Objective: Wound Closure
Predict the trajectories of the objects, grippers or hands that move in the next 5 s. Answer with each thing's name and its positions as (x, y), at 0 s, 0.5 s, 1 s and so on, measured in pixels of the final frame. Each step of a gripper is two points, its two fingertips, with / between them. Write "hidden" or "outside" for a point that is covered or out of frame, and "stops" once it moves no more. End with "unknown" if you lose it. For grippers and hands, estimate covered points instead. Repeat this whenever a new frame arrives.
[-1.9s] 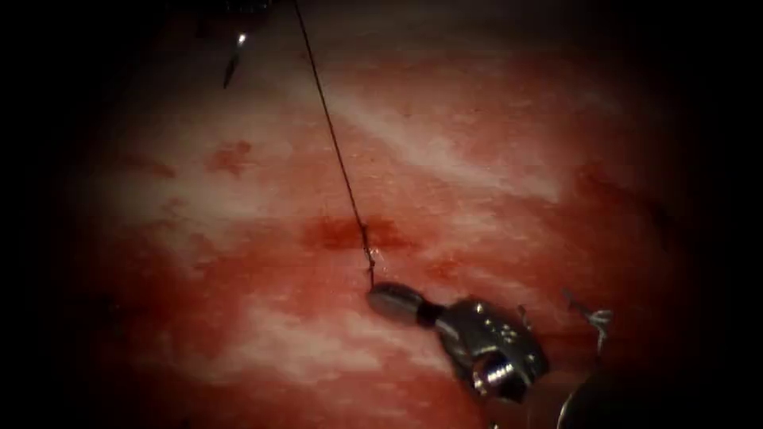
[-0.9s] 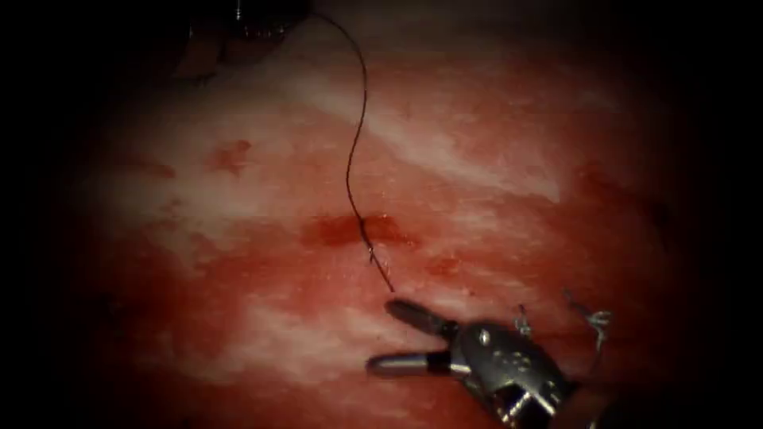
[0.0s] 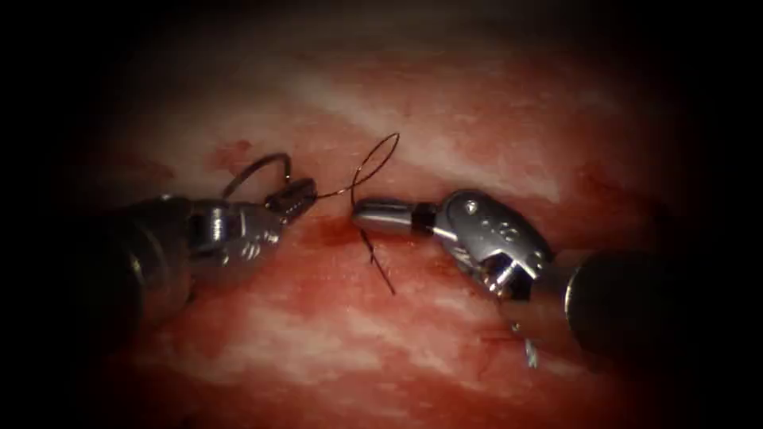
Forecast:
curved suture needle: (253, 170) (268, 191) (267, 180) (266, 176) (267, 176) (261, 176) (254, 175) (248, 175) (243, 174) (242, 174) (242, 192)
black suture thread: (366, 194) (373, 212) (372, 201) (371, 206) (381, 224) (378, 229) (374, 234) (377, 235) (380, 234) (378, 236) (374, 231)
left gripper: (312, 182)/(317, 197) (327, 220)/(330, 234) (341, 192)/(346, 206) (347, 186)/(352, 200) (351, 188)/(355, 205) (345, 190)/(350, 207) (339, 192)/(344, 209) (334, 192)/(339, 209) (329, 193)/(333, 210) (325, 192)/(330, 209) (322, 223)/(326, 240)
right gripper: (355, 206)/(353, 219) (346, 161)/(343, 173) (346, 151)/(347, 162) (337, 161)/(341, 172) (370, 251)/(377, 261) (358, 262)/(385, 278) (347, 273)/(394, 296) (337, 286)/(390, 310) (340, 288)/(378, 310) (351, 306)/(361, 312) (341, 288)/(351, 295)

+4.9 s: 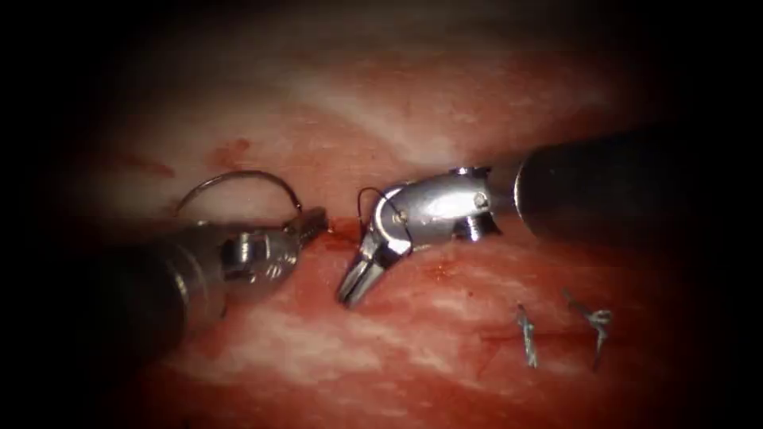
curved suture needle: (241, 182) (247, 229) (256, 300) (250, 359) (248, 396) hidden hidden hidden (274, 381) stops
black suture thread: (376, 230) (367, 236) (364, 265) (358, 306) (362, 316) (369, 328) (379, 325) (389, 322) (397, 319) stops
left gripper: (323, 210)/(328, 226) (316, 276)/(321, 292) (311, 363)/(318, 378) (315, 418)/(324, 425) outside outside outside outside outside outside outside
right gripper: (339, 299)/(349, 305) (349, 244)/(359, 254) (365, 213)/(374, 223) (365, 214)/(375, 224) (356, 202)/(365, 211) (359, 181)/(365, 192) (357, 187)/(362, 202) (356, 193)/(359, 213) (354, 200)/(355, 222) (352, 213)/(352, 225) (341, 213)/(341, 220)

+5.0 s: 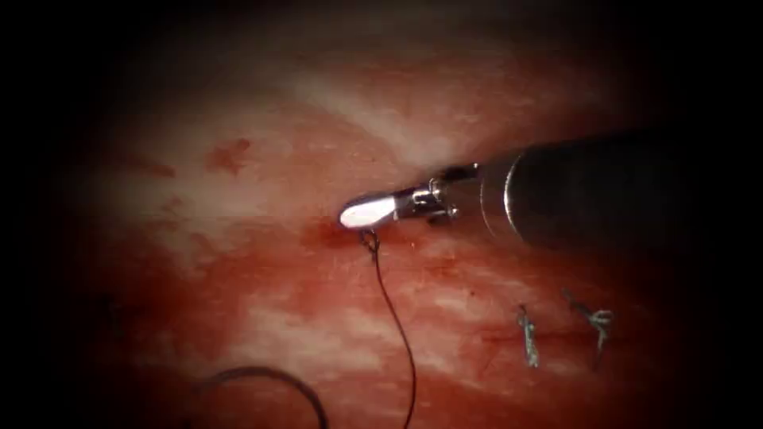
curved suture needle: (271, 383) (264, 384) (264, 396) hidden hidden (265, 416) (176, 319) (217, 255) (256, 215) (270, 223) (257, 245)
black suture thread: (395, 318) (387, 318) (375, 324) (372, 327) (372, 323) (378, 317) (355, 298) (381, 266) (402, 246) (403, 244) (390, 244)
left gripper: outside outside outside outside outside outside (256, 318)/(265, 331) (296, 247)/(303, 261) (331, 205)/(337, 219) (346, 217)/(352, 229) (351, 251)/(356, 262)
right gripper: (341, 213)/(341, 220) (338, 208)/(338, 217) (355, 215)/(356, 225) (356, 219)/(358, 230) (362, 207)/(364, 218) (361, 99)/(354, 158) (395, 156)/(403, 219) (374, 193)/(377, 223) (359, 229)/(357, 240) (353, 251)/(351, 262) (356, 235)/(352, 246)

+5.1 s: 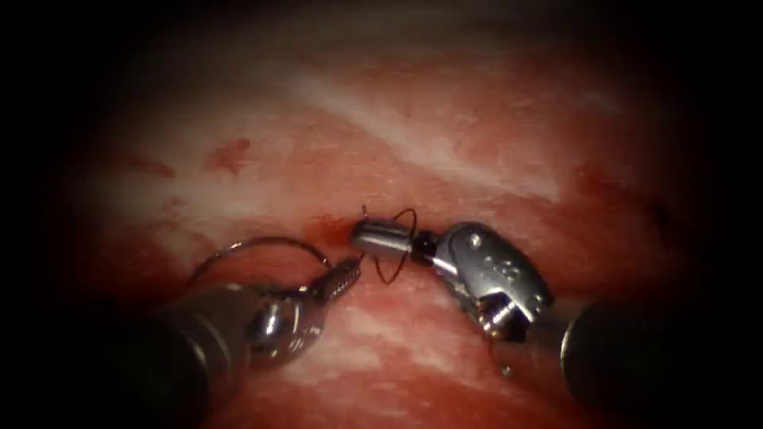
curved suture needle: (256, 250) (262, 265) (265, 269) (267, 271) (264, 271) (254, 271) (251, 234) (256, 174) (261, 113) (262, 101) (253, 94)
black suture thread: (387, 244) (383, 240) (380, 234) (385, 240) (383, 240) (383, 241) (376, 226) (366, 203) (355, 179) (355, 180) (374, 172)
left gripper: (355, 259)/(360, 271) (362, 274)/(367, 287) (366, 276)/(371, 290) (370, 276)/(374, 290) (366, 279)/(371, 291) (355, 277)/(360, 289) (344, 234)/(348, 246) (336, 166)/(338, 178) (327, 97)/(329, 109) (325, 86)/(326, 99) (317, 91)/(319, 103)
right gripper: (356, 226)/(353, 238) (364, 194)/(341, 243) (347, 182)/(317, 218) (362, 191)/(333, 225) (349, 197)/(328, 220) (340, 202)/(331, 214) (342, 211)/(339, 220) (349, 224)/(345, 232) (355, 236)/(352, 244) (360, 247)/(357, 255) (363, 253)/(349, 309)

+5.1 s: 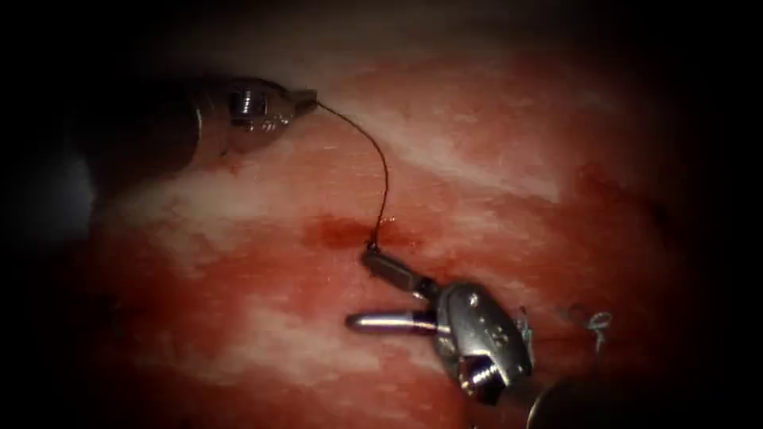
curved suture needle: (250, 92) (235, 101) (188, 104) (177, 112) (183, 121) (183, 128) (184, 133) (190, 137) (225, 132) (349, 109) (360, 107)
black suture thread: (379, 169) (391, 164) (359, 161) (353, 163) (356, 166) (355, 172) (354, 176) (375, 166) (429, 142) (499, 125) (493, 91)
left gripper: (315, 92)/(317, 104) (312, 92)/(314, 105) (299, 67)/(303, 83) (298, 68)/(301, 84) (304, 75)/(307, 92) (306, 82)/(309, 99) (309, 87)/(313, 104) (316, 89)/(319, 107) (341, 87)/(344, 105) (425, 82)/(427, 101) (411, 87)/(418, 119)
right gripper: (364, 254)/(347, 322) (403, 242)/(402, 310) (406, 214)/(401, 270) (387, 184)/(379, 228) (343, 184)/(335, 226) (315, 192)/(306, 234) (303, 197)/(295, 238) (307, 199)/(302, 232) (355, 201)/(354, 222) (495, 223)/(494, 283) (502, 241)/(502, 307)

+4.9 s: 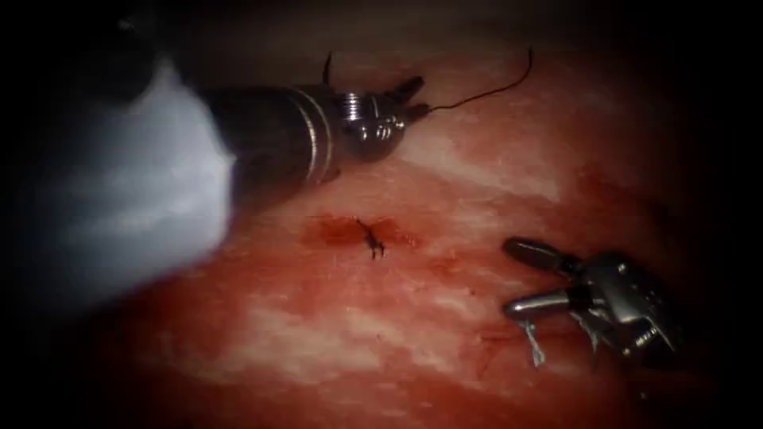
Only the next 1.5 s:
left gripper: (422, 79)/(429, 108) (366, 120)/(371, 160) (311, 161)/(313, 211) (255, 203)/(255, 262)
right gripper: (503, 244)/(503, 310) (499, 230)/(498, 298) (495, 216)/(494, 285) (491, 203)/(489, 273)

